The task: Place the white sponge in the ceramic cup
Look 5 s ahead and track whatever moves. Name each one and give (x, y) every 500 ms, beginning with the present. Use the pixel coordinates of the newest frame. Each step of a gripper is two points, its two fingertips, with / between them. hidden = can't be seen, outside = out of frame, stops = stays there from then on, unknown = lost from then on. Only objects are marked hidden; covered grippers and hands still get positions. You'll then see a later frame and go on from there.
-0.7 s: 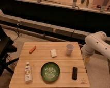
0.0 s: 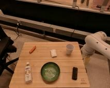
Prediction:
robot's right gripper: (85, 64)/(82, 51) (85, 64)/(82, 51) (85, 64)/(82, 51) (85, 64)/(82, 52) (83, 63)/(80, 51) (83, 63)/(80, 51) (81, 63)/(78, 51) (80, 62)/(76, 50) (78, 62)/(74, 50) (77, 61)/(73, 50) (75, 61)/(71, 49)

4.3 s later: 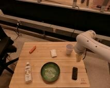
robot's right gripper: (77, 62)/(73, 50) (76, 61)/(72, 49) (74, 60)/(69, 49) (72, 60)/(67, 49) (71, 59)/(65, 48) (69, 58)/(62, 48) (68, 58)/(61, 48) (67, 58)/(59, 48) (66, 57)/(58, 49) (65, 57)/(57, 49) (65, 57)/(56, 49)

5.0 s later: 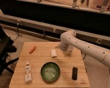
robot's right gripper: (65, 57)/(56, 49) (64, 57)/(55, 50) (64, 56)/(55, 50) (64, 56)/(54, 50) (63, 56)/(54, 51) (63, 56)/(53, 51) (63, 56)/(53, 51) (63, 56)/(53, 52) (62, 56)/(52, 52) stops

